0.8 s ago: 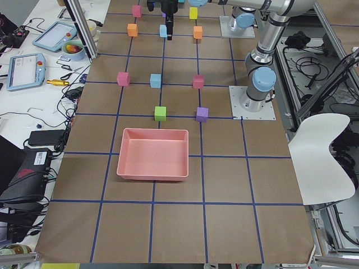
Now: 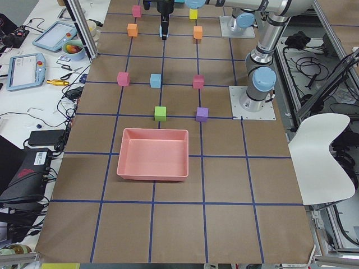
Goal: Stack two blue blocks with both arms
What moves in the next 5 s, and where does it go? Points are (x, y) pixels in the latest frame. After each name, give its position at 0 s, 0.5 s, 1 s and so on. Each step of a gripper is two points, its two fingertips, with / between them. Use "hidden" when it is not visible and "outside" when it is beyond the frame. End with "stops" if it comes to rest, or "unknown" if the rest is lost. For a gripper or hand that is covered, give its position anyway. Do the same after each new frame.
left gripper: (164, 40)/(164, 34) (160, 51)/(160, 44) (155, 61)/(156, 54) (151, 71)/(152, 65) (156, 80)/(156, 73) (157, 84)/(157, 77) (157, 84)/(157, 78) (156, 85)/(156, 78) (155, 85)/(155, 78) (154, 84)/(154, 78) (154, 82)/(154, 77)
right gripper: outside outside outside outside (160, 24)/(161, 19) (162, 31)/(162, 26) (164, 33)/(164, 28) (165, 34)/(165, 30) (167, 36)/(167, 32) (174, 42)/(174, 38) (179, 46)/(179, 42)

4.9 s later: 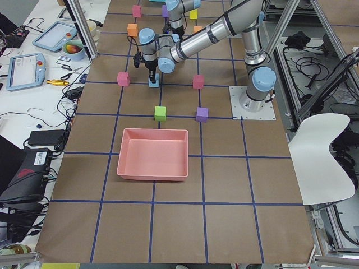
light blue block: (154, 81) (156, 75) (157, 70) (162, 63) (172, 54) (181, 45) stops
left gripper: (153, 83)/(154, 78) (155, 78)/(156, 73) (157, 72)/(157, 68) (161, 66)/(162, 61) (172, 56)/(172, 51) (181, 47)/(181, 43) (181, 49)/(181, 43) (182, 50)/(182, 44) (178, 48)/(178, 42) (172, 45)/(172, 38) (170, 43)/(170, 37)
right gripper: (179, 47)/(179, 43) (177, 43)/(177, 38) (176, 39)/(176, 34) (174, 36)/(174, 30) outside outside outside outside outside outside outside

